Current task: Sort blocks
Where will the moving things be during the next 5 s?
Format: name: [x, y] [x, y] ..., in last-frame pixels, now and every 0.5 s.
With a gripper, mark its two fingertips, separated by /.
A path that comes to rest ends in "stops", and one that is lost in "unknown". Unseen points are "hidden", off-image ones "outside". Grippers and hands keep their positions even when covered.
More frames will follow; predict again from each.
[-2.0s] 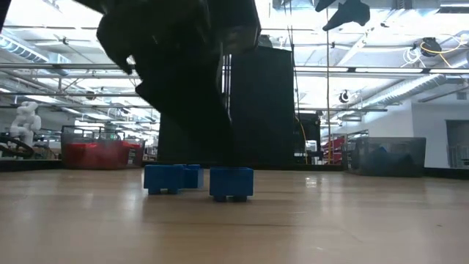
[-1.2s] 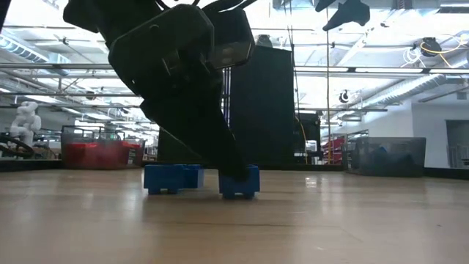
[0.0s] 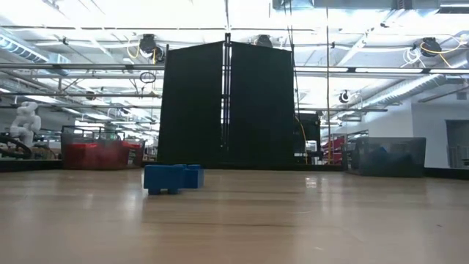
blue toy block: hidden hidden hidden hidden hidden hidden hidden hidden hidden [363, 47] [376, 125]
robot's left gripper: outside outside outside outside outside outside outside outside outside outside [174, 1]/outside
robot's right gripper: outside outside outside outside outside outside outside outside outside [368, 43]/[375, 42] [373, 127]/[383, 127]

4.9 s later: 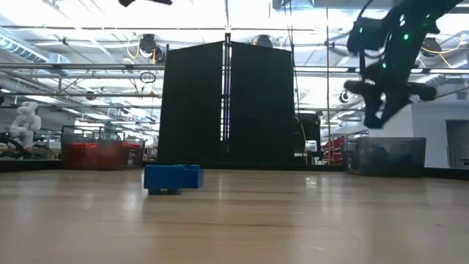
blue toy block: [374, 122] [381, 145] [383, 155] stops
robot's left gripper: outside [172, 16]/outside [190, 27]/[192, 4] [173, 80]/[156, 52] [184, 137]/[179, 137] [171, 170]/[165, 178] [181, 166]/[180, 167] outside outside outside outside
robot's right gripper: [369, 122]/[378, 122] [372, 136]/[392, 135] [339, 82]/[355, 86] [335, 45]/[347, 54] [338, 51]/[351, 59] [339, 51]/[351, 59] [335, 46]/[346, 56] outside outside outside outside

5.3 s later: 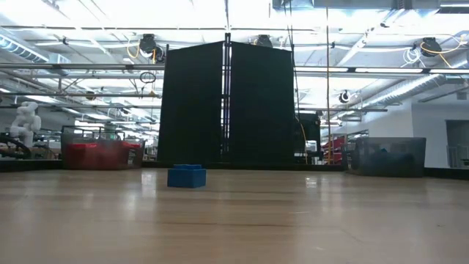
blue toy block: hidden hidden [374, 57] [380, 124] [385, 159] stops
robot's left gripper: outside outside outside [198, 5]/outside [206, 24]/outside [205, 95]/[205, 84] [197, 156]/[190, 157] [193, 174]/[189, 175] [233, 62]/[236, 47] outside outside
robot's right gripper: outside outside [368, 61]/[376, 60] [372, 127]/[383, 127] [365, 128]/[392, 127] [340, 85]/[359, 91] [340, 76]/[358, 83] [343, 78]/[362, 84] outside/[317, 23] outside outside

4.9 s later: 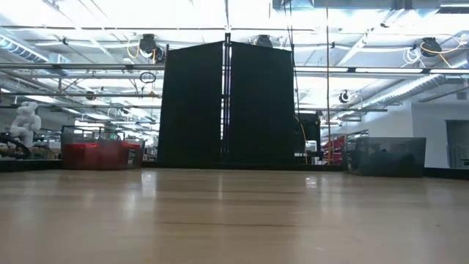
blue toy block: hidden hidden hidden hidden hidden [363, 117] [365, 138] [368, 158] stops
robot's left gripper: outside outside outside outside outside outside [157, 11]/outside [157, 7]/outside outside outside outside
robot's right gripper: outside outside outside outside outside [351, 99]/[357, 98] [367, 134]/[374, 134] [356, 126]/[377, 130] outside outside outside

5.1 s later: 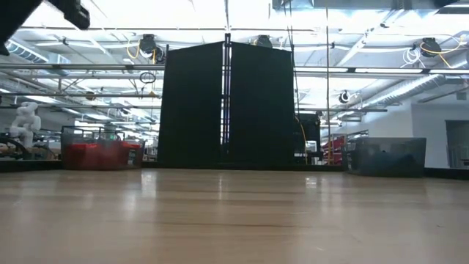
robot's left gripper: outside outside outside outside [119, 36]/[93, 5] [111, 32]/outside [117, 41]/[89, 11] outside [84, 6]/outside stops
robot's right gripper: outside outside/[387, 5] outside/[375, 38] outside/[392, 29] [385, 68]/[365, 89] [379, 91]/[365, 108] [379, 72]/[362, 94] [376, 65]/[359, 82] [377, 72]/[360, 89] [377, 72]/[360, 88] [368, 42]/[361, 65]

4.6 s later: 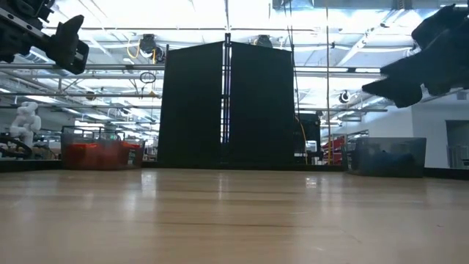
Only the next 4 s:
robot's right gripper: [378, 72]/[361, 89] [367, 42]/[361, 64] [362, 50]/[360, 70] stops

